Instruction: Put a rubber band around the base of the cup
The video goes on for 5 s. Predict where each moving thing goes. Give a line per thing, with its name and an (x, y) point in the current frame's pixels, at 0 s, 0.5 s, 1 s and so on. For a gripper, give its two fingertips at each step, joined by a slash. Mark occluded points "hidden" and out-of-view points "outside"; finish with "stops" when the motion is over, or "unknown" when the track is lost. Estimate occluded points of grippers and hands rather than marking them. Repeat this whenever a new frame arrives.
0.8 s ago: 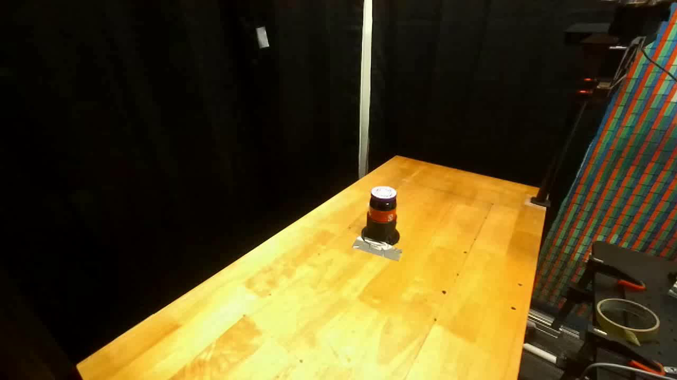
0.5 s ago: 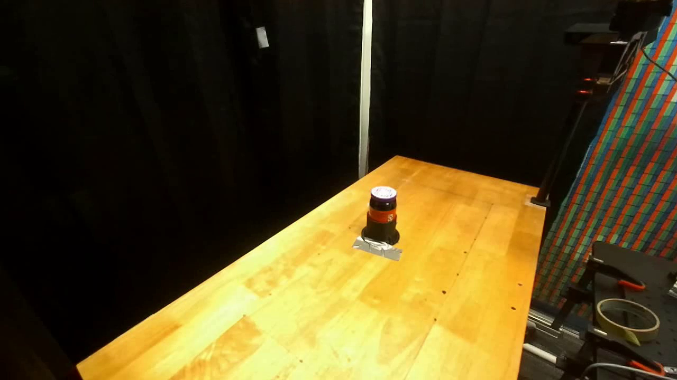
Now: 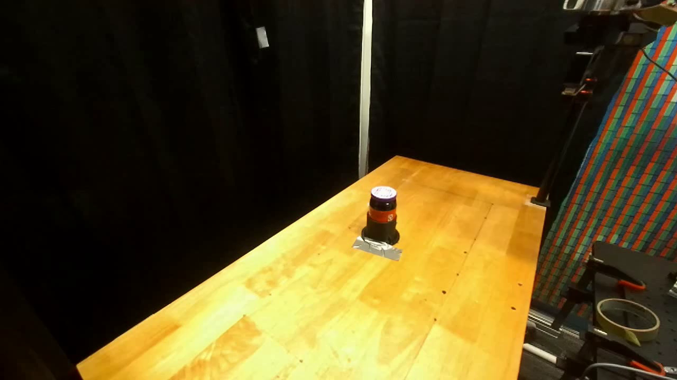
thin rubber band: (571, 90) (492, 119) (444, 142) (404, 163) (383, 176) (381, 184) (381, 192) (388, 196) (389, 197) (389, 202) (394, 205)
gripper: (574, 94)/(566, 104) (493, 127)/(489, 133) (440, 148)/(433, 156) (411, 168)/(400, 175) (388, 181)/(371, 189) (381, 193)/(364, 203) (394, 196)/(379, 209) (401, 196)/(391, 212) (403, 191)/(395, 207) (408, 192)/(401, 208) (413, 196)/(407, 214)

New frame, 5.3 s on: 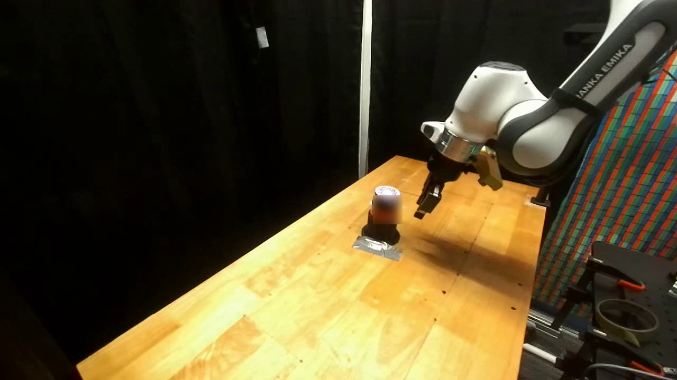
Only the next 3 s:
thin rubber band: (398, 207) (404, 201) (405, 204) (401, 202) (383, 201) stops
gripper: (419, 204)/(417, 217) (432, 198)/(432, 201) (432, 205)/(432, 208) (430, 202)/(430, 205) (420, 184)/(419, 187) (423, 178)/(422, 181) (461, 164)/(457, 179)

